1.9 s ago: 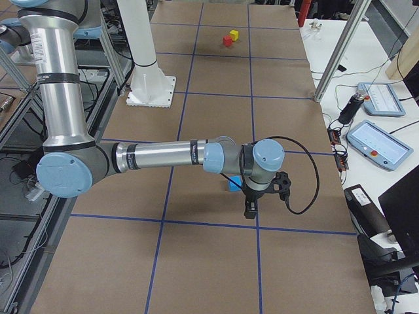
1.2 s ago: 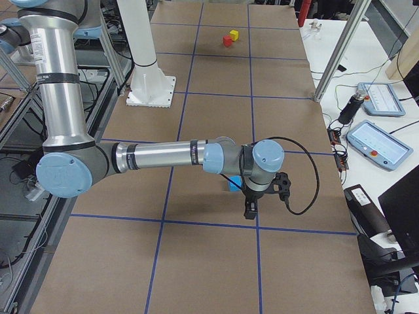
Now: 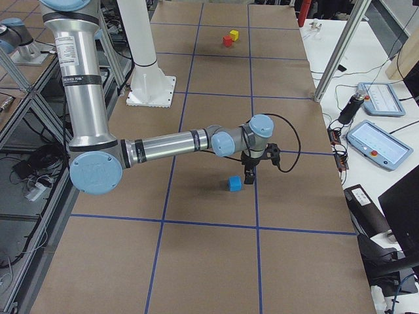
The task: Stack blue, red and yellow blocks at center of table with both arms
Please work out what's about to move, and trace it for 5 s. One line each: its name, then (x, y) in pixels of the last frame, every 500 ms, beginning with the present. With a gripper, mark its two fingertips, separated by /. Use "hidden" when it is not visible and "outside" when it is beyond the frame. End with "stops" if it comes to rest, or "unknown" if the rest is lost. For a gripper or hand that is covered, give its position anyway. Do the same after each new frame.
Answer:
blue block: (235, 183) (235, 183) (235, 183) (239, 178) (244, 157) (246, 123) (248, 89) (245, 88) (242, 92) stops
robot's right gripper: (244, 165)/(246, 183) (237, 173)/(241, 190) (232, 175)/(236, 191) (233, 179)/(235, 188) (252, 153)/(255, 162) (263, 103)/(265, 111) (250, 82)/(250, 88) (242, 89)/(243, 94) (241, 90)/(241, 95) (239, 90)/(239, 96) (240, 81)/(240, 92)

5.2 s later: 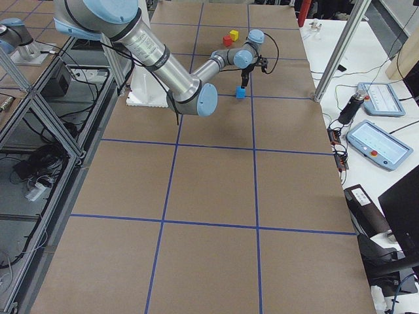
red block: (227, 41) (227, 41) (227, 41) (227, 41) (227, 41) (227, 41) (227, 41) (227, 41) (237, 45) (242, 57) (244, 72)
robot's left gripper: outside (247, 1)/(245, 7) (239, 17)/(242, 22) (230, 30)/(233, 36) (227, 31)/(230, 38) (227, 34)/(230, 41) (227, 37)/(230, 43) (227, 38)/(229, 42) (237, 41)/(238, 45) (243, 56)/(243, 61) (246, 74)/(246, 80)
robot's right gripper: (244, 76)/(244, 87) (258, 89)/(259, 102) (263, 102)/(264, 115) (263, 104)/(264, 117) (263, 105)/(264, 118) (263, 106)/(264, 120) (263, 107)/(264, 120) (263, 107)/(264, 120) (262, 108)/(263, 122) (265, 112)/(266, 126) (270, 120)/(272, 134)

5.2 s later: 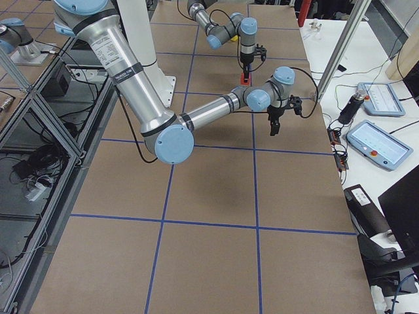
robot's left gripper: (244, 78)/(244, 84) (243, 82)/(243, 88) (243, 83)/(243, 88) (243, 82)/(243, 88) (243, 79)/(243, 89) (247, 65)/(247, 74) (248, 34)/(246, 42) (248, 18)/(243, 26) (243, 23)/(238, 29) (241, 25)/(237, 32) (241, 26)/(237, 33)

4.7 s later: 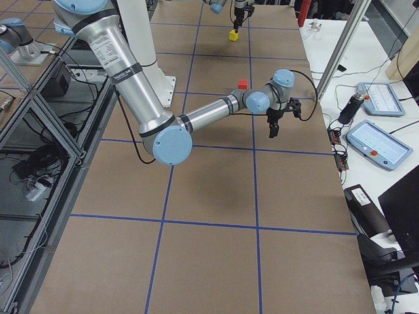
yellow block: (234, 35) (234, 35) (234, 35) (234, 35) (234, 35) (234, 36) (238, 38) (242, 39) (244, 51) (245, 65) (245, 78)
robot's left gripper: (241, 26)/(237, 32) (241, 27)/(237, 33) (239, 30)/(235, 36) (237, 32)/(233, 39) (236, 32)/(232, 38) (234, 34)/(231, 37) (236, 32)/(234, 36) (240, 37)/(240, 42) (239, 55)/(241, 61) (242, 73)/(244, 79) (241, 76)/(243, 82)

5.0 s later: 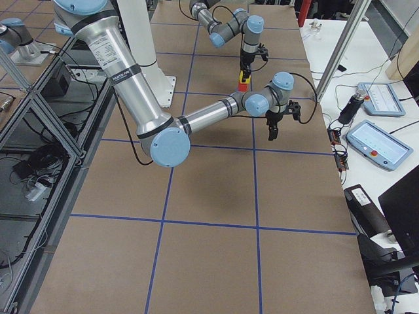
robot's left gripper: (241, 76)/(242, 82) (241, 76)/(243, 82) (241, 76)/(243, 82) (241, 73)/(243, 83) (239, 66)/(241, 75) (242, 32)/(243, 40) (248, 4)/(247, 12) outside outside outside outside
robot's right gripper: (268, 125)/(270, 139) (268, 125)/(270, 140) (268, 126)/(270, 140) (268, 126)/(270, 140) (271, 125)/(273, 140) (276, 144)/(280, 160) (266, 185)/(269, 206) (256, 201)/(258, 224) (254, 196)/(254, 219) (255, 199)/(253, 223) (255, 200)/(253, 224)

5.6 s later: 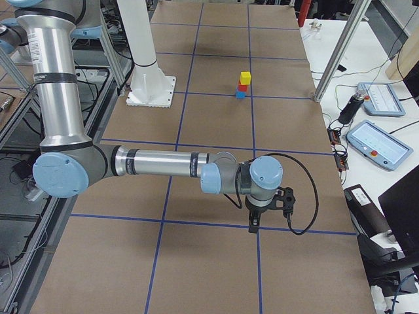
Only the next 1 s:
robot's right gripper: (254, 203)/(253, 227) (244, 201)/(242, 224) (239, 202)/(236, 225)

